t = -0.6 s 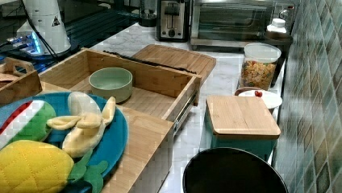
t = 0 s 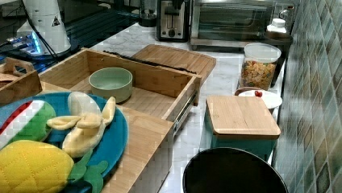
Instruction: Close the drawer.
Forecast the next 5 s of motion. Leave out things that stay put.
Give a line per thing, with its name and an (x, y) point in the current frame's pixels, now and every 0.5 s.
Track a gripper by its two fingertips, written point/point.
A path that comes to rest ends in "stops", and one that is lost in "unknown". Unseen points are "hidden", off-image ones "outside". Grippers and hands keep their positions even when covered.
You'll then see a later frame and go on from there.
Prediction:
wooden drawer with black handle: (122, 91) (122, 91) (122, 91) (122, 91) (122, 91) (122, 91) (122, 91) (121, 91) (118, 94) (97, 114) (78, 132)
black robot gripper: outside outside (184, 19)/(187, 19) (184, 35)/(188, 35) (184, 47)/(187, 47) (181, 55)/(184, 55) (173, 62)/(176, 63) (163, 68)/(166, 69) (153, 69)/(157, 70) (137, 86)/(141, 87) (121, 101)/(126, 102)

